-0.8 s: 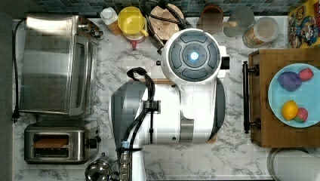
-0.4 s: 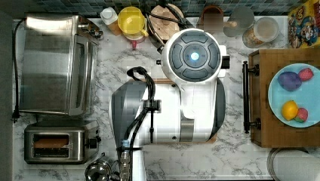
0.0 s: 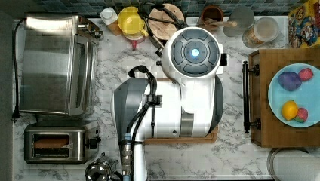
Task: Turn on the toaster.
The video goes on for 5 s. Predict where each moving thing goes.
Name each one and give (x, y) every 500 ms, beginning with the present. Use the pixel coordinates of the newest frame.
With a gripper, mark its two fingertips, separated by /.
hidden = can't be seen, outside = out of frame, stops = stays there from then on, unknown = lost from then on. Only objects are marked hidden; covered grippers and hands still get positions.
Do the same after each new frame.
gripper: (178, 71)/(174, 67) (170, 84)/(166, 81) (153, 112)/(148, 111) (135, 125)/(130, 124) (121, 137)/(117, 136) (114, 146)/(109, 146) (100, 149)/(95, 149) (96, 151)/(91, 152) (89, 149)/(85, 149) (92, 146)/(87, 146) (98, 144)/(94, 143)

